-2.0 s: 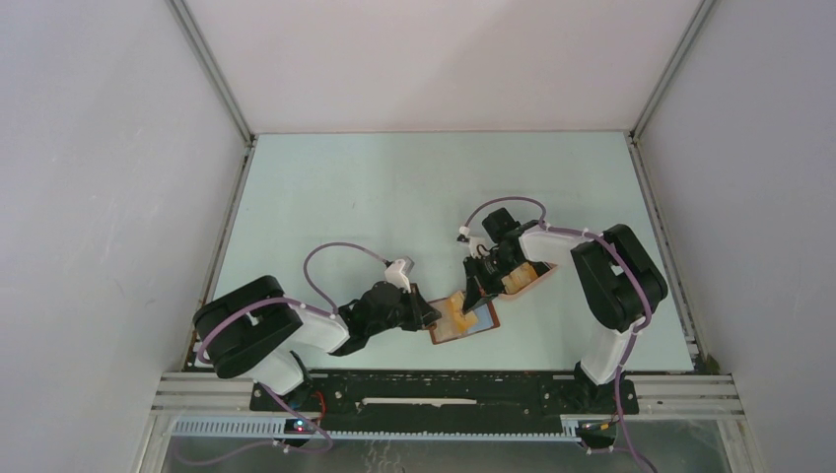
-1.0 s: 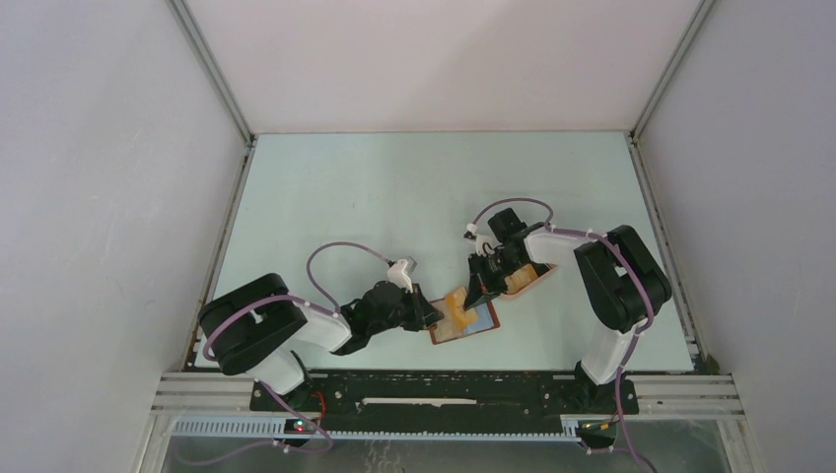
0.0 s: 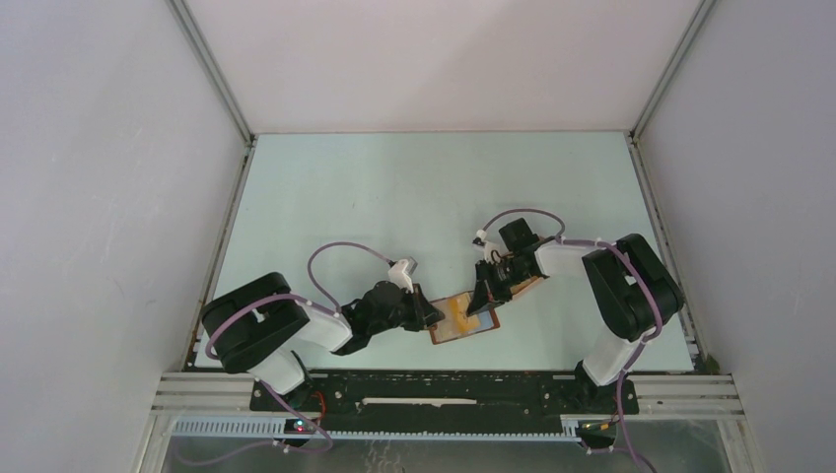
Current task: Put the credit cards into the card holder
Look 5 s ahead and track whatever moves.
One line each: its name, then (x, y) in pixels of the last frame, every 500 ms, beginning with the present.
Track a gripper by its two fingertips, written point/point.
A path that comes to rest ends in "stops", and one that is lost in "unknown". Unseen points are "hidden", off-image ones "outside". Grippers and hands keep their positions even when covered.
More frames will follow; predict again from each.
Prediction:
orange credit card: (464, 312) (461, 313) (455, 316) (452, 319) (451, 320) (446, 328) stops
robot's left gripper: (442, 315)/(442, 315) (443, 316)/(443, 316) (442, 316)/(444, 316) (429, 321)/(432, 321) (421, 325)/(422, 325) (425, 322)/(426, 323) (428, 318)/(429, 319) (417, 306)/(421, 306) (391, 276)/(415, 287) (398, 287)/(420, 299) (398, 288)/(419, 301)
robot's right gripper: (468, 314)/(468, 314) (464, 315)/(464, 315) (458, 317)/(458, 317) (451, 318)/(459, 317) (452, 320)/(461, 315) (449, 333)/(457, 325) (449, 341)/(460, 324) (462, 307)/(469, 290) (480, 255)/(497, 230) (503, 262)/(519, 253) (502, 267)/(521, 258)

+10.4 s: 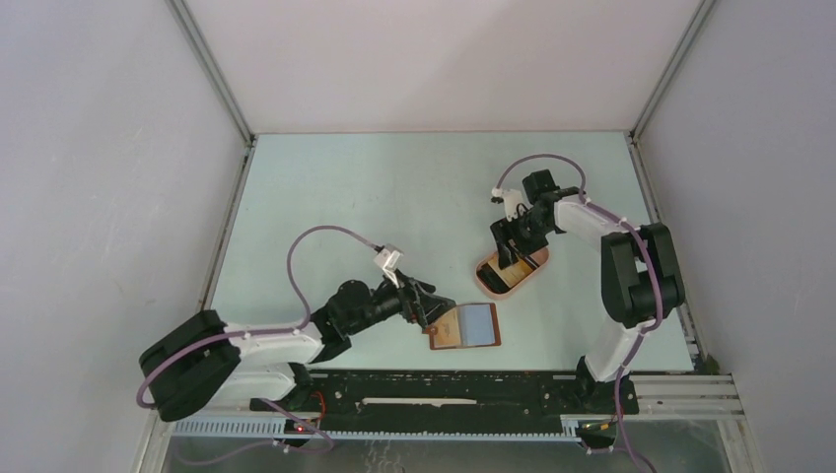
robot's left gripper: (435, 288)/(454, 301) (451, 287)/(463, 292) (458, 283)/(468, 288) (459, 284)/(469, 289) (460, 284)/(470, 289) (469, 272)/(478, 276) stops
robot's right gripper: (502, 266)/(520, 256) (504, 266)/(519, 256) (507, 262)/(518, 256) (514, 260)/(524, 256) (518, 259)/(525, 256) (523, 256)/(530, 255) (513, 260)/(528, 253) (516, 260)/(530, 251) (513, 261)/(529, 247) (517, 257)/(528, 246) (523, 253)/(532, 243)

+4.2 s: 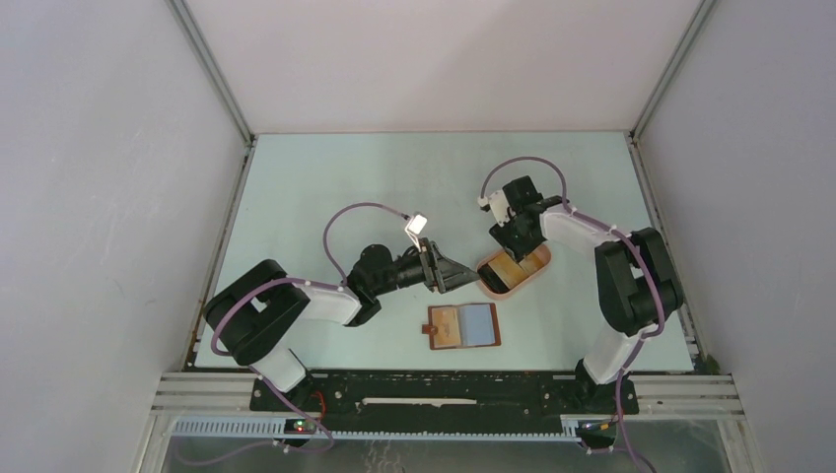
orange credit card with black stripe: (511, 269) (513, 268) (515, 268) (516, 267) (516, 265) (514, 249) (478, 281) (473, 291) (467, 301) (453, 321) (449, 327)
robot's left gripper: (470, 270)/(478, 274) (470, 269)/(478, 273) (470, 269)/(478, 273) (471, 270)/(478, 275) (466, 270)/(474, 275) (441, 269)/(451, 285) (440, 297)/(447, 308) (445, 287)/(449, 292) (454, 293)/(454, 293) (439, 315)/(439, 315) (443, 312)/(443, 312)
robot's right gripper: (516, 259)/(528, 247) (519, 256)/(529, 246) (525, 249)/(534, 241) (533, 245)/(535, 243) (538, 236)/(538, 236) (510, 237)/(510, 237) (478, 271)/(478, 271) (469, 283)/(469, 283) (468, 288)/(467, 282) (482, 312)/(482, 312) (487, 329)/(487, 329)

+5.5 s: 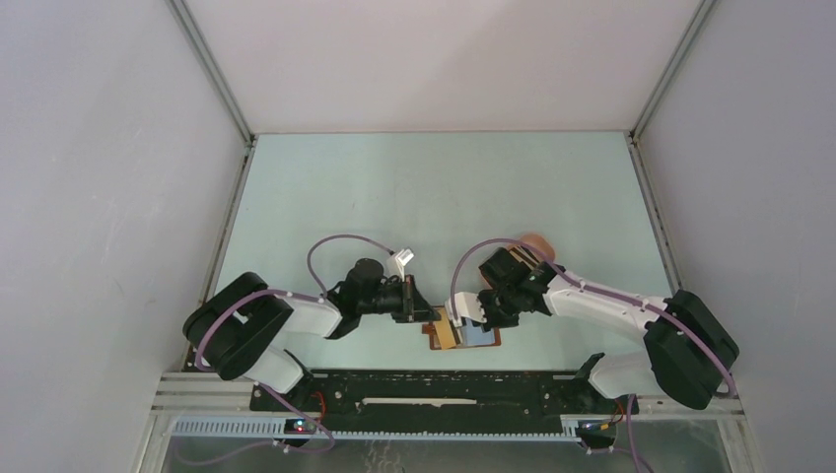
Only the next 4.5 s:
orange credit card with black stripe: (448, 327) (451, 326) (453, 325) (455, 325) (459, 328) (462, 328) (465, 327) stops
robot's left gripper: (440, 316)/(440, 316) (442, 315)/(442, 315) (444, 314)/(444, 314) (447, 315)/(447, 315) (450, 318)/(450, 318) (453, 319)/(453, 319) (458, 315)/(458, 315) (461, 314)/(461, 314) stops
robot's right gripper: (488, 324)/(488, 324) (488, 325)/(488, 325) (488, 326)/(488, 326) (488, 327)/(488, 327) (488, 327)/(488, 327) (488, 327)/(488, 327) (488, 327)/(488, 327) (480, 329)/(480, 329) (446, 331)/(446, 331) (456, 327)/(456, 327)

